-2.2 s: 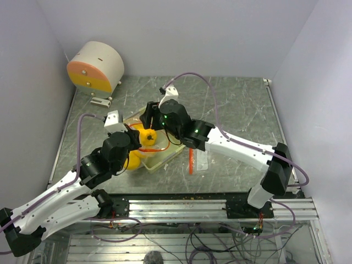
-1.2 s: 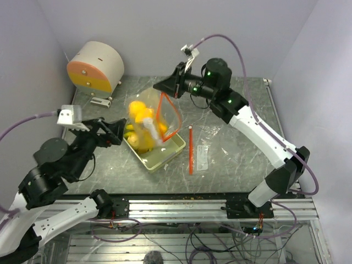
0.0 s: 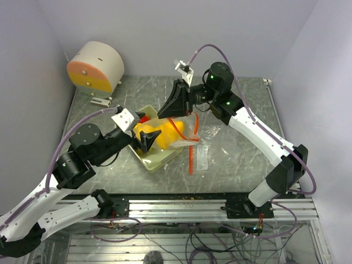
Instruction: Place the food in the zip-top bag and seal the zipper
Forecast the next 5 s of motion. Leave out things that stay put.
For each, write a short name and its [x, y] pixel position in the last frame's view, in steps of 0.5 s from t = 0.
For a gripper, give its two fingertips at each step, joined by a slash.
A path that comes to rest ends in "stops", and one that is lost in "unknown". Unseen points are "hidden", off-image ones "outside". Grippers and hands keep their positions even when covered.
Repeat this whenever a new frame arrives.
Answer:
clear zip-top bag with orange zipper: [166, 133] [161, 140] [161, 141] [159, 143] [157, 145] [157, 145] [156, 145] [152, 147] stops
yellow bell pepper: [163, 138] [159, 147] [160, 149] [157, 152] [156, 153] [156, 153] [155, 153] [152, 155] stops
yellow lemon: [145, 134] [138, 149] [139, 152] [136, 155] [135, 156] [135, 156] [134, 157] [131, 159] stops
yellow-orange fruit: [175, 129] [164, 136] [162, 136] [159, 138] [158, 140] [158, 140] [157, 140] [154, 141] stops
robot's left gripper: [146, 114]/[161, 131] [161, 121]/[167, 130] [168, 128]/[168, 128] [163, 133]/[163, 133] [163, 134]/[163, 134] [164, 134]/[164, 134] [163, 134]/[163, 134] [157, 133]/[157, 133] stops
robot's right gripper: [158, 116]/[158, 115] [158, 120]/[158, 119] [159, 121]/[157, 116] [167, 115]/[164, 104] [168, 125]/[163, 114] [163, 125]/[160, 117] [162, 122]/[161, 121] [162, 124]/[162, 123] [163, 124]/[160, 115] [160, 124]/[155, 116] [157, 126]/[153, 120]

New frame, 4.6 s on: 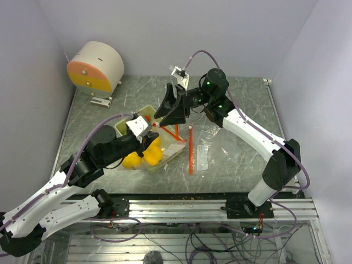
clear zip-top bag with orange zipper: [152, 147] [152, 147] [152, 147] [151, 147] [151, 147] [151, 147] [155, 146] [155, 147] [151, 148] [145, 148] [141, 147]
yellow bell pepper: [152, 155] [152, 155] [152, 155] [152, 155] [152, 155] [152, 155] [157, 150] [157, 151] [153, 153] [145, 152] [138, 151]
yellow lemon: [131, 160] [131, 160] [131, 160] [131, 160] [131, 160] [131, 160] [140, 158] [139, 160] [135, 161] [130, 162] [124, 160]
yellow-orange fruit: [153, 141] [153, 141] [153, 141] [153, 141] [153, 141] [153, 141] [159, 138] [157, 138] [154, 140] [147, 139] [142, 137]
robot's left gripper: [159, 135]/[159, 135] [159, 135]/[159, 135] [158, 135]/[158, 135] [158, 135]/[158, 135] [158, 135]/[158, 135] [158, 135]/[158, 135] [157, 131]/[160, 135] [161, 132]/[161, 132] [155, 133]/[155, 133] [144, 130]/[144, 130] [128, 128]/[128, 128]
robot's right gripper: [159, 124]/[154, 117] [157, 126]/[153, 120] [155, 124]/[155, 123] [157, 127]/[154, 123] [155, 126]/[154, 124] [154, 127]/[153, 127] [155, 128]/[154, 127] [156, 128]/[155, 127] [157, 129]/[156, 128] [165, 126]/[165, 125] [168, 126]/[168, 125]

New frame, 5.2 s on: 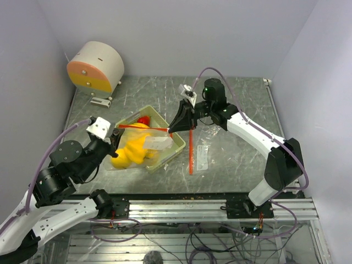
clear zip-top bag with orange zipper: [139, 147] [139, 144] [150, 136] [163, 113] [164, 112] [163, 114] [162, 114] [161, 112] [172, 116] [157, 131] [159, 135]
yellow bell pepper: [135, 151] [135, 150] [146, 147] [157, 118] [157, 115] [156, 117] [156, 117] [155, 113] [166, 117] [150, 137] [151, 140]
yellow lemon: [121, 159] [122, 158] [175, 151] [176, 132] [172, 133] [170, 137] [169, 136] [164, 136] [183, 136] [173, 154] [177, 152]
yellow-orange fruit: [140, 136] [144, 137] [163, 142] [171, 119] [169, 118] [167, 121] [168, 122] [167, 123] [178, 122] [163, 140] [165, 142]
robot's left gripper: [122, 127]/[122, 127] [111, 125]/[111, 125] [91, 120]/[110, 124] [114, 107]/[137, 118] [152, 115]/[170, 126] [161, 113]/[180, 120] [166, 119]/[166, 119] [154, 121]/[166, 124] [143, 107]/[162, 124] [140, 114]/[153, 137] [147, 110]/[157, 135]
robot's right gripper: [169, 130]/[169, 130] [167, 126]/[167, 125] [169, 115]/[169, 115] [167, 84]/[167, 84] [165, 91]/[166, 91] [162, 95]/[163, 95] [163, 97]/[164, 97] [168, 95]/[169, 95] [169, 97]/[169, 96] [173, 111]/[173, 110] [174, 119]/[173, 118]

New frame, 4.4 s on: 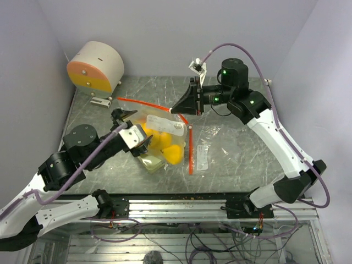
clear zip-top bag with orange zipper: [156, 131] [159, 134] [162, 137] [165, 141] [156, 140] [139, 131] [98, 140] [76, 170] [81, 168] stops
clear zip-top bag with orange zipper: [215, 150] [215, 150] [215, 150] [215, 150] [215, 150] [215, 150] [215, 150] [214, 150] [214, 149] [207, 140] [187, 126]
yellow bell pepper: [150, 136] [151, 140] [151, 144] [152, 147] [142, 150] [128, 148] [95, 159] [68, 186] [71, 185] stops
yellow lemon: [173, 154] [177, 152] [180, 150] [184, 149] [174, 144] [152, 128] [98, 129] [60, 159] [63, 158] stops
yellow-orange fruit: [163, 140] [165, 142] [168, 144] [170, 146] [159, 144] [139, 135] [111, 127] hidden hidden [68, 168] [68, 168]
robot's left gripper: [139, 112]/[153, 135] [144, 110]/[154, 135] [168, 121]/[171, 135] [168, 128]/[168, 128] [154, 127]/[154, 127] [137, 117]/[137, 117] [76, 124]/[78, 123] [66, 132]/[92, 126] [94, 123]/[120, 123] [112, 121]/[134, 124] [155, 120]/[172, 127]
robot's right gripper: [171, 110]/[172, 109] [174, 118]/[173, 117] [176, 123]/[175, 122] [176, 124]/[175, 123] [179, 119]/[179, 118] [182, 112]/[188, 96] [192, 119]/[208, 118] [194, 132]/[210, 132] [190, 144]/[204, 143] [196, 135]/[197, 135] [179, 116]/[180, 116]

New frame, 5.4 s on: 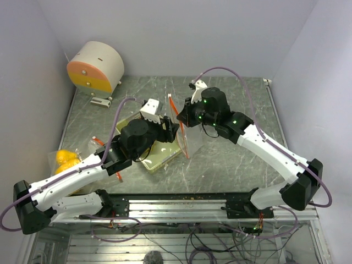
clear zip-top bag with orange zipper: [186, 127] [188, 125] [171, 121] [139, 119] [117, 129] [116, 133] [110, 130] [112, 131] [109, 129] [108, 129] [114, 129]
yellow banana bunch: hidden [143, 136] [143, 136] [143, 136] [143, 136] [143, 136] [143, 136] [143, 136] [143, 136] [145, 135] [155, 113]
robot's left gripper: [165, 120]/[179, 125] [173, 127]/[180, 129] [150, 116]/[150, 116] [106, 111]/[106, 111] [93, 124]/[93, 124] [95, 128]/[95, 128] [92, 128]/[92, 128] [95, 128]/[95, 128] [93, 129]/[93, 129] [94, 129]/[94, 129] [99, 127]/[99, 127]
robot's right gripper: [177, 117]/[178, 117] [179, 115]/[180, 115] [192, 109]/[193, 109] [159, 112]/[160, 112] [140, 126]/[140, 125] [145, 130]/[149, 127] [139, 134]/[146, 120] [144, 130]/[157, 123] [141, 135]/[155, 129] [145, 136]/[153, 132] [156, 116]/[166, 112]

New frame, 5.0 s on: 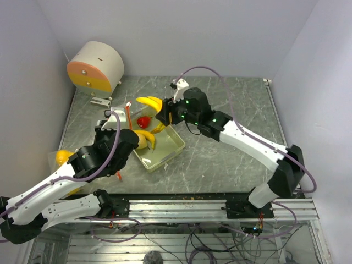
clear zip-top bag with orange zipper: [114, 129] [121, 129] [124, 130] [121, 129] [122, 128] [126, 127] [129, 129] [136, 136] [142, 144] [138, 144] [139, 144]
yellow banana bunch: [156, 111] [165, 115] [162, 126] [157, 130] [149, 131] [146, 130] [145, 132] [147, 141] [148, 153] [144, 156] [146, 155]
robot's left gripper: [99, 127]/[99, 127] [109, 126]/[109, 126] [117, 126]/[117, 126] [119, 124]/[119, 124] [135, 125]/[135, 125] [133, 123]/[133, 123] [140, 127]/[140, 127] [140, 129]/[140, 129] [134, 126]/[134, 126] [133, 123]/[133, 123] [133, 123]/[133, 123]
robot's right gripper: [157, 116]/[167, 111] [170, 119]/[178, 112] [166, 137]/[172, 129] [160, 137]/[168, 132] [150, 130]/[158, 124] [148, 133]/[156, 127] [142, 132]/[151, 127] [145, 125]/[158, 117] [164, 126]/[176, 119] [158, 172]/[165, 161] [154, 171]/[162, 160]

